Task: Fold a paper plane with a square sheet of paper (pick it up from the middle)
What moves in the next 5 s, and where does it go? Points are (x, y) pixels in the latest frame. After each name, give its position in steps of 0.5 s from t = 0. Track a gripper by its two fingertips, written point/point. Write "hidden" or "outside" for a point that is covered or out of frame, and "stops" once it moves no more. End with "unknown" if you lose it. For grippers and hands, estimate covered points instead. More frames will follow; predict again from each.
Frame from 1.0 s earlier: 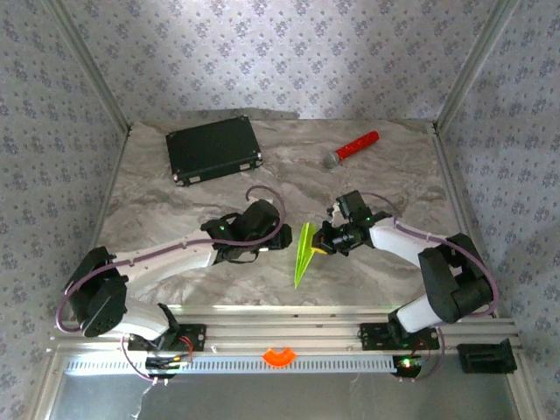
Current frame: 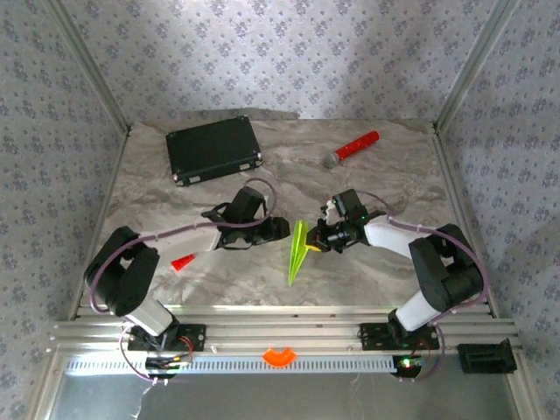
robot's left gripper: (273, 235)/(287, 231) (281, 242)/(293, 239) (281, 239)/(293, 237) (285, 245)/(289, 244) (275, 248)/(276, 248) (272, 247)/(278, 246) (268, 239)/(282, 236) (199, 216)/(221, 208) (148, 211)/(174, 203) (146, 212)/(172, 205) (157, 203)/(186, 199)
robot's right gripper: (305, 244)/(305, 245) (304, 245)/(305, 245) (303, 244)/(303, 244) (301, 242)/(301, 242) (305, 246)/(305, 246) (302, 245)/(303, 246) (299, 236)/(308, 241) (378, 212)/(400, 221) (385, 210)/(408, 214) (371, 201)/(400, 203) (374, 198)/(404, 200)

